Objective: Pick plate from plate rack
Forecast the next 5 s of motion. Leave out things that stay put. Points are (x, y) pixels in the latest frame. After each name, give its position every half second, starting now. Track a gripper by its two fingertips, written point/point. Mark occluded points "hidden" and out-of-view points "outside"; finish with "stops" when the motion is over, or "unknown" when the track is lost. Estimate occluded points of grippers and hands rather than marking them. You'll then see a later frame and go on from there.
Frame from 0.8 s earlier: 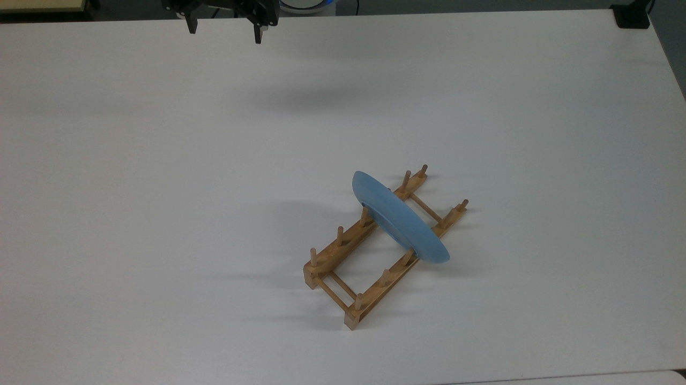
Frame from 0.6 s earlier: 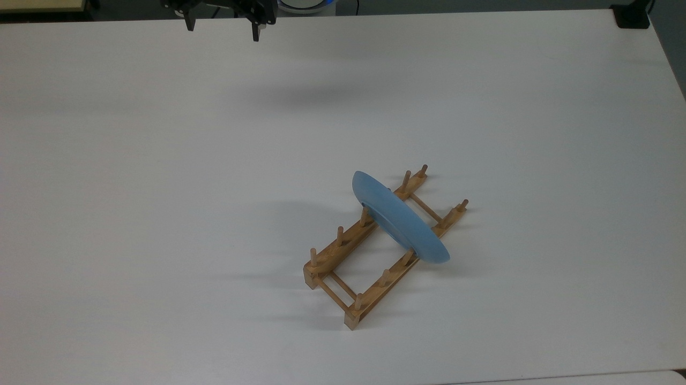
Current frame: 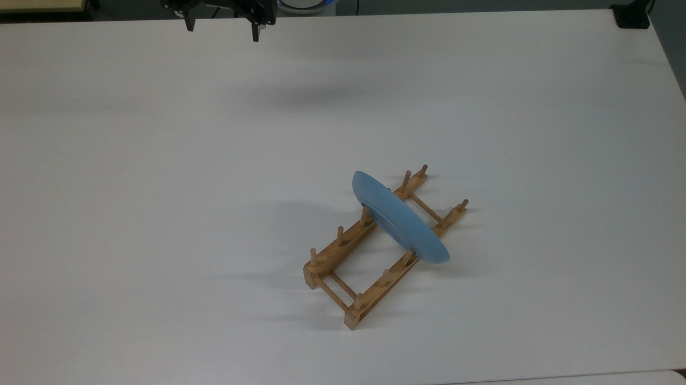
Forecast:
blue plate: (400, 217) (400, 217) (400, 217) (400, 217) (400, 217) (400, 217) (406, 223) (405, 222) (387, 198) (342, 155) (296, 112)
gripper: (195, 28)/(254, 38) (202, 33)/(264, 42) (280, 100)/(341, 111) (338, 152)/(381, 162) (343, 178)/(371, 185) (347, 180)/(371, 186) (361, 180)/(376, 184) (357, 183)/(360, 184) (335, 160)/(339, 161) (277, 130)/(280, 131) (236, 109)/(238, 109)

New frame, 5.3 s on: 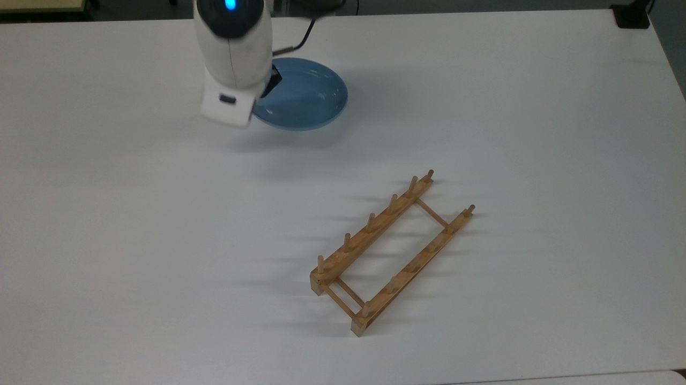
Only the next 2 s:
gripper: (246, 109)/(248, 108) (263, 128)/(265, 126) (257, 136)/(275, 123) (228, 130)/(275, 116) (212, 76)/(269, 85)

